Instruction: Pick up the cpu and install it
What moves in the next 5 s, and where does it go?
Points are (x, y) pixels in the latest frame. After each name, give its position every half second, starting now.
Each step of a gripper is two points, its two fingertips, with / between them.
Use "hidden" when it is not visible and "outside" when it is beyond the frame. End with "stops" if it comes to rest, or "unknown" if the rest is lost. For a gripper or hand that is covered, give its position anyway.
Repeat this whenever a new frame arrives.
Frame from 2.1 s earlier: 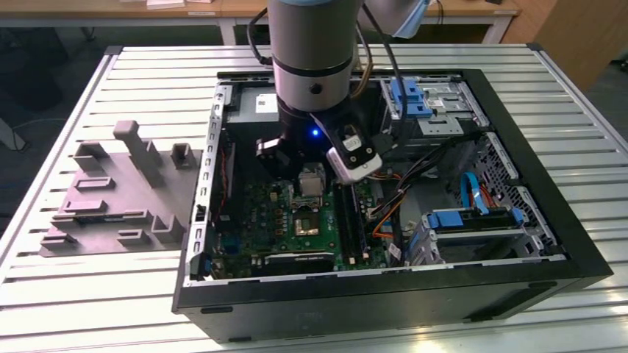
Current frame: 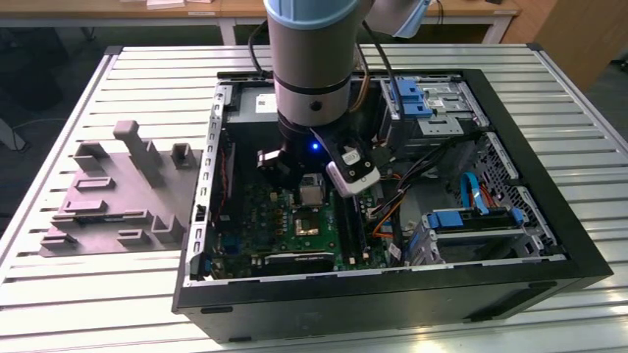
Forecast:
silver square CPU: (311, 195) (311, 197) (311, 199) (311, 201) (311, 203) (311, 204) (310, 205) (310, 206) (309, 208) stops
gripper: (327, 200)/(302, 202) (326, 200)/(302, 202) (327, 202)/(302, 204) (327, 204)/(302, 206) (326, 207)/(302, 209) (326, 210)/(301, 212) (326, 211)/(301, 213) (325, 212)/(301, 214) (324, 213)/(300, 215) (324, 215)/(300, 217) (323, 218)/(299, 220)

